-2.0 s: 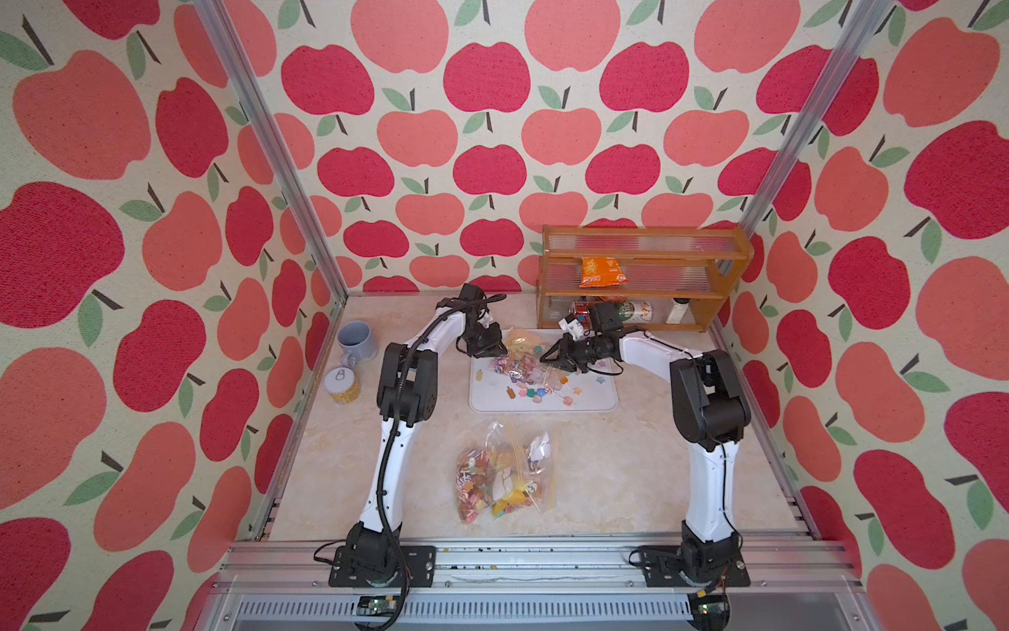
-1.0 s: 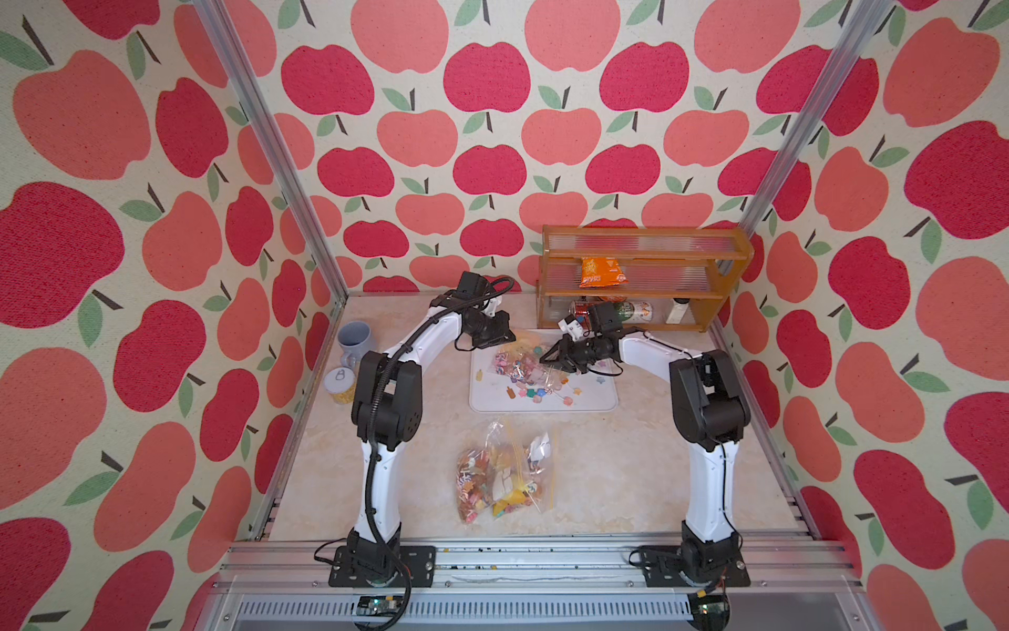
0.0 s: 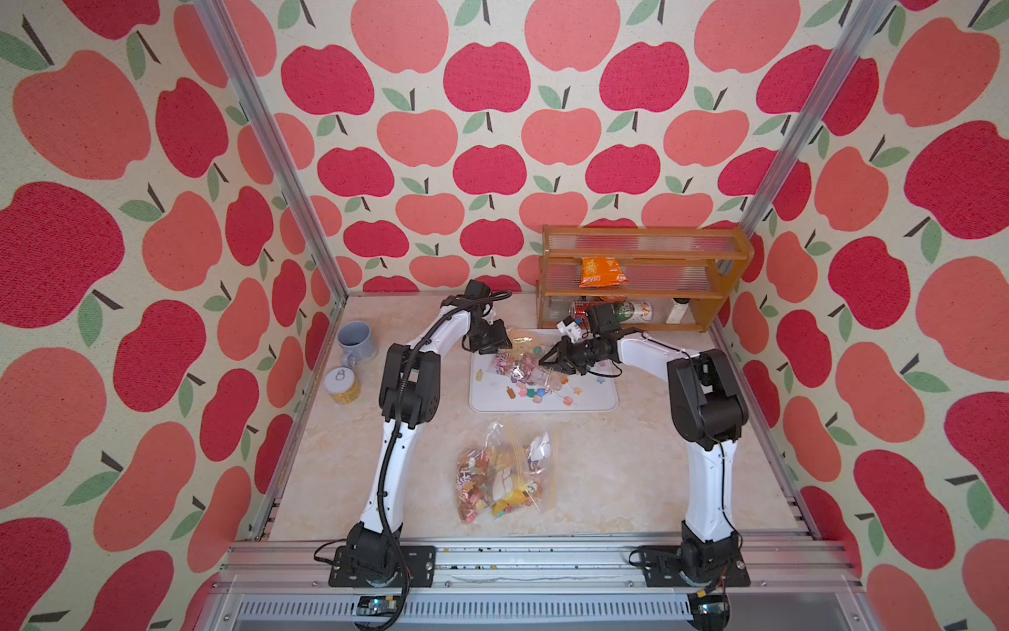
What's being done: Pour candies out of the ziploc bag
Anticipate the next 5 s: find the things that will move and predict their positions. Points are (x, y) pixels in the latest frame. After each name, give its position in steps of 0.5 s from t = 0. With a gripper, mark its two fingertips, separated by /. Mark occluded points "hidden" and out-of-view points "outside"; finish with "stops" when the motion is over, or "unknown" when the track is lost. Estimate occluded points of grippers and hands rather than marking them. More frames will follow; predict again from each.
robot's left gripper: (500, 351)/(511, 347) (507, 354)/(508, 354) (511, 337)/(512, 337) (506, 337)/(516, 334) (492, 353)/(509, 348) (506, 351)/(506, 351) (514, 328)/(515, 328) (521, 322)/(522, 322) (502, 319)/(517, 316) (477, 345)/(501, 337) (483, 341)/(504, 333)
robot's right gripper: (540, 363)/(543, 366) (540, 363)/(543, 366) (539, 363)/(543, 366) (538, 363)/(543, 367) (538, 363)/(543, 367) (538, 364)/(543, 367) (530, 357)/(534, 361) (526, 362)/(531, 366) (537, 358)/(551, 364) (555, 350)/(574, 353) (548, 354)/(566, 356)

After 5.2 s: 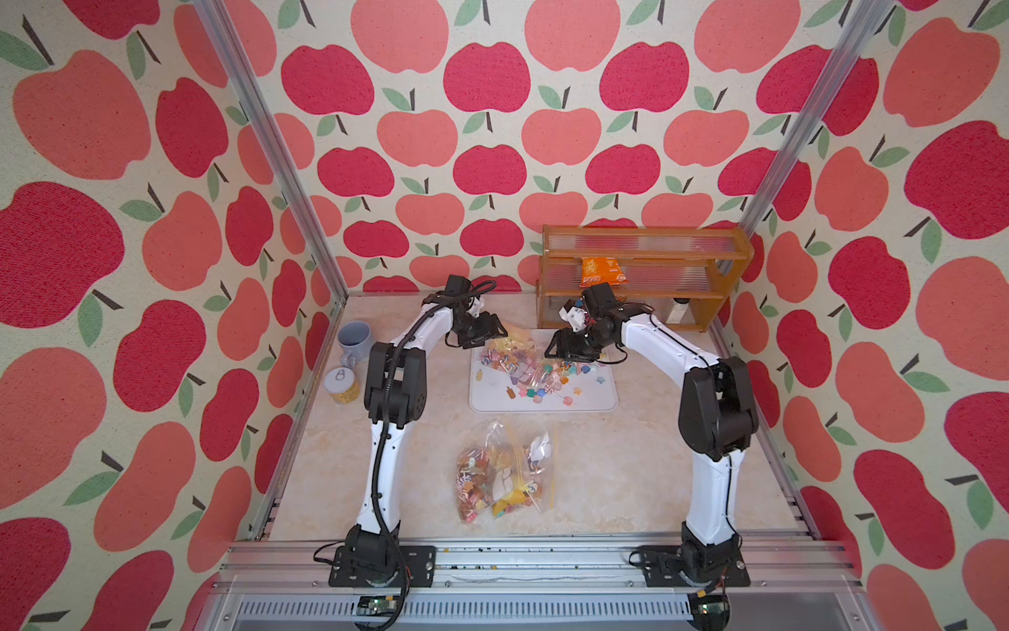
clear ziploc bag with yellow patch: (520, 361) (520, 361) (520, 362) (520, 364) (521, 363) (523, 362) (523, 352) (526, 341) stops
robot's left gripper: (486, 343)/(506, 335) (487, 341)/(505, 332) (494, 337)/(509, 329) (492, 348)/(511, 340) (497, 350)/(501, 349) (500, 353)/(501, 353) (512, 338)/(512, 338) (524, 324)/(525, 325) (531, 317)/(532, 317) (527, 319)/(528, 320) (525, 323)/(526, 324)

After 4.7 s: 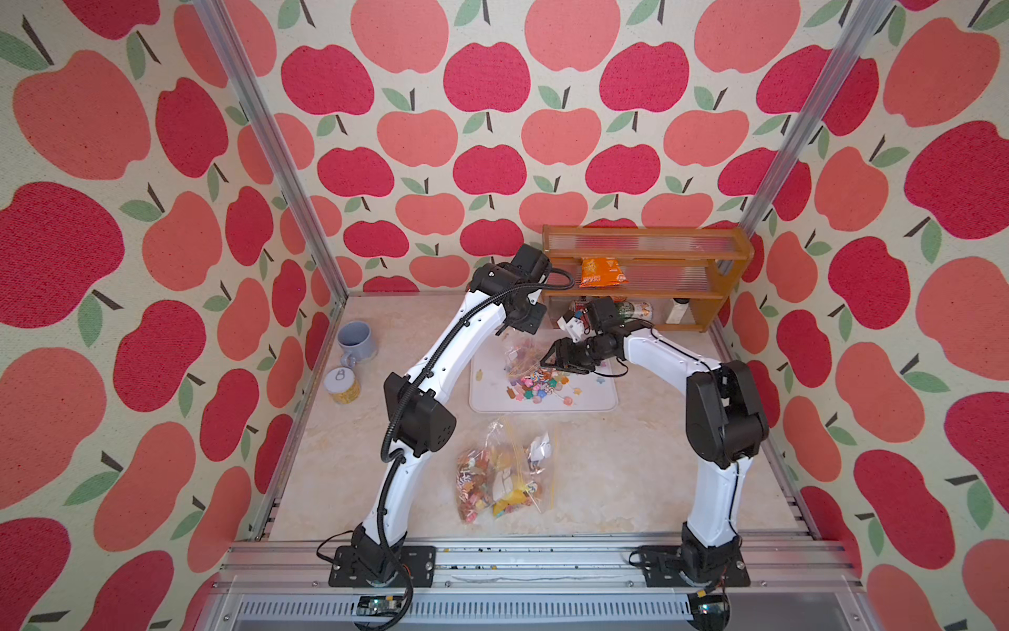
clear ziploc bag with yellow patch: (528, 339) (538, 344) (553, 332) (560, 336) (569, 335) (591, 322) (645, 319) (676, 353) (664, 380) stops
robot's left gripper: (526, 321)/(527, 322) (527, 321)/(528, 321) (542, 317)/(543, 317) (546, 325)/(547, 325) (553, 326)/(554, 327) (558, 330)/(567, 333) (538, 324)/(572, 336) (512, 352)/(550, 366) (490, 374)/(532, 384) (488, 401)/(527, 409) (493, 432)/(524, 438)
robot's right gripper: (542, 363)/(556, 367) (567, 343)/(590, 348) (585, 343)/(604, 347) (578, 338)/(589, 342) (586, 342)/(586, 342) (618, 336)/(618, 336) (674, 336)/(674, 336) (696, 374)/(698, 377) (693, 383)/(718, 416) (648, 372)/(676, 384) (592, 408)/(612, 409)

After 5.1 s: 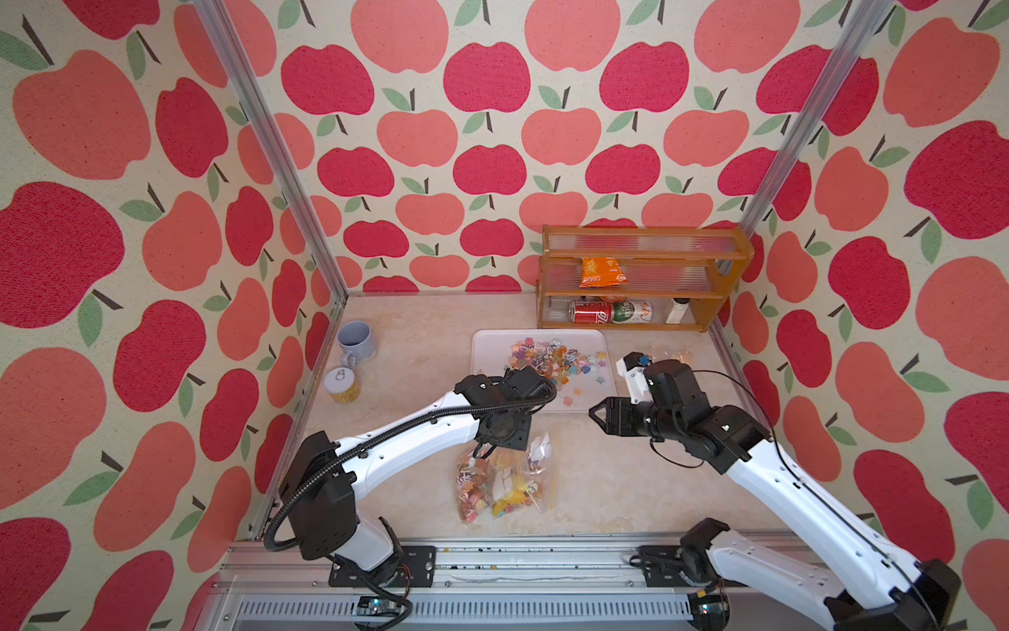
robot's left gripper: (496, 434)/(521, 438) (506, 442)/(507, 442) (500, 442)/(502, 442) (494, 439)/(495, 439) (481, 440)/(510, 441) (484, 438)/(516, 438) (486, 437)/(516, 436) (481, 436)/(510, 435) stops
robot's right gripper: (590, 412)/(611, 413) (585, 417)/(604, 417) (558, 433)/(578, 429) (511, 434)/(532, 427) (525, 434)/(543, 430) (533, 442)/(543, 441) (518, 438)/(526, 438) (514, 434)/(522, 434) (516, 432)/(525, 432) (519, 432)/(528, 432) (511, 443)/(519, 442)

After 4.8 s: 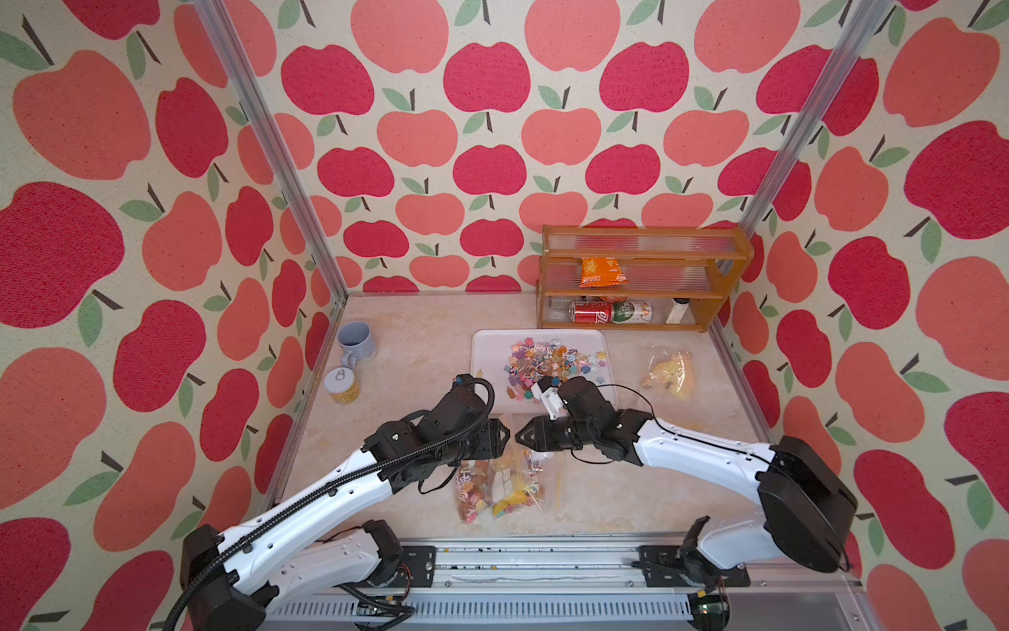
ziploc bag of reddish candies: (478, 476) (478, 476) (478, 476) (479, 474) (483, 465) (490, 453) (489, 455) (489, 456) (489, 456) (485, 443) (480, 419)
robot's left gripper: (479, 436)/(507, 434) (481, 437)/(506, 435) (484, 442)/(503, 440) (488, 439)/(490, 439) (483, 426)/(484, 426) (465, 425)/(466, 425) (464, 425)/(494, 422) (418, 411)/(451, 395) (412, 436)/(437, 412) (427, 450)/(447, 424) (437, 445)/(445, 422)
robot's right gripper: (516, 438)/(524, 438) (503, 450)/(503, 450) (497, 449)/(497, 449) (497, 448)/(497, 448) (499, 431)/(499, 431) (516, 429)/(516, 429) (512, 431)/(535, 424) (495, 415)/(520, 401) (471, 437)/(483, 431) (470, 415)/(470, 414) (468, 380)/(469, 380)

